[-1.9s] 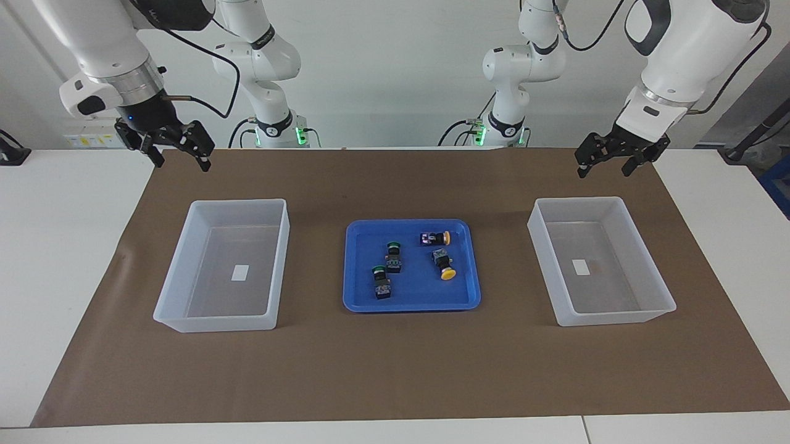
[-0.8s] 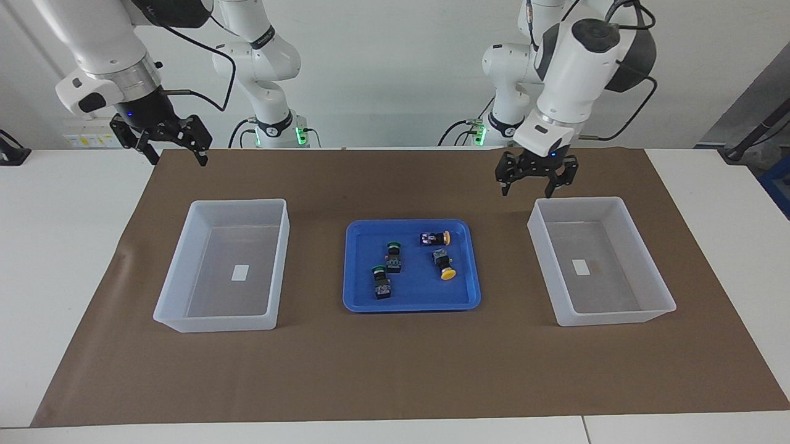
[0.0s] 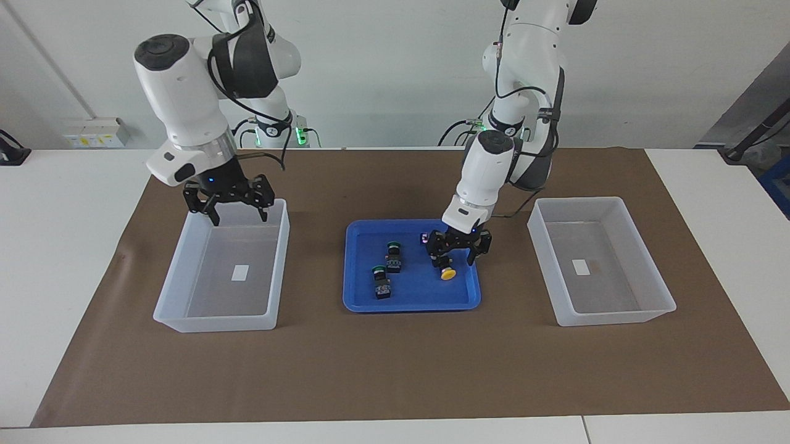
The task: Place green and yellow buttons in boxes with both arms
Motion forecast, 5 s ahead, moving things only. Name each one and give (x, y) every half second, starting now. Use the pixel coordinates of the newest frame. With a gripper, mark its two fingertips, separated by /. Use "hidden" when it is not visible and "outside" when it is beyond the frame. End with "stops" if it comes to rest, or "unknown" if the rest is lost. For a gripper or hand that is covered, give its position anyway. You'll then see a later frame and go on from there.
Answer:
yellow push button: (444, 264) (444, 264) (448, 265) (520, 262) (547, 263) (608, 263) (589, 269) stops
green push button: (381, 282) (381, 282) (381, 282) (381, 282) (381, 282) (381, 281) (280, 264) (243, 275) (222, 285) stops
robot's left gripper: (436, 265)/(468, 264) (433, 273)/(459, 271) (444, 275)/(455, 273) (519, 270)/(530, 267) (604, 271)/(617, 270) (589, 277)/(600, 277) (578, 275)/(608, 274) (587, 263)/(624, 262) (488, 263)/(515, 248) (453, 252)/(462, 228) (430, 246)/(434, 222)
robot's right gripper: (216, 221)/(260, 217) (290, 263)/(330, 258) (337, 282)/(373, 275) (358, 286)/(393, 279) (373, 287)/(389, 284) (336, 272)/(354, 269) (239, 273)/(258, 265) (209, 286)/(226, 280) (204, 288)/(235, 278) (224, 268)/(264, 258) (307, 252)/(344, 247)

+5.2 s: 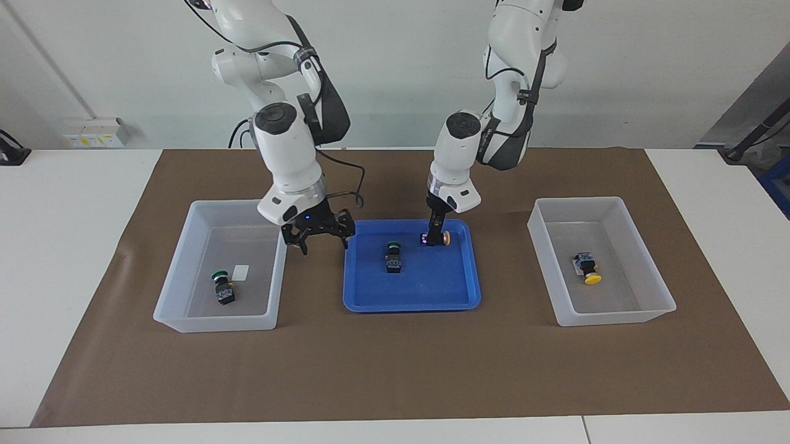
yellow push button: (434, 238) (434, 238) (434, 239) (477, 250) (558, 261) (593, 261) (613, 261) (614, 265) (613, 266) (611, 269) (606, 275)
green push button: (394, 257) (394, 257) (394, 257) (391, 257) (371, 256) (320, 258) (264, 262) (247, 266) stops
robot's left gripper: (427, 248)/(430, 224) (431, 254)/(432, 236) (431, 253)/(431, 245) (471, 268)/(472, 258) (556, 274)/(561, 266) (608, 268)/(618, 265) (614, 268)/(626, 267) (602, 276)/(614, 275) (605, 275)/(616, 274) (601, 275)/(621, 274) (612, 269)/(640, 267)
robot's right gripper: (327, 254)/(363, 249) (345, 261)/(380, 255) (370, 264)/(403, 256) (378, 265)/(397, 261) (371, 262)/(386, 259) (295, 261)/(311, 257) (245, 268)/(260, 259) (239, 275)/(251, 264) (229, 277)/(255, 257) (215, 268)/(255, 255) (207, 243)/(249, 241)

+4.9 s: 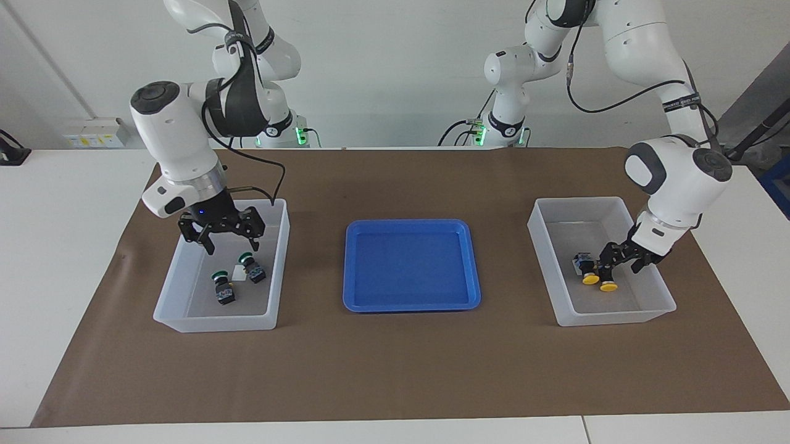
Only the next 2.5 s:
robot's left gripper: (609, 271)/(636, 270) (610, 249)/(641, 248) (582, 208)/(622, 209) (584, 160)/(625, 160) (580, 167)/(621, 168) (583, 168)/(624, 168)
robot's right gripper: (212, 251)/(254, 248) (180, 196)/(223, 197) (147, 162)/(189, 167) (151, 155)/(194, 160) stops

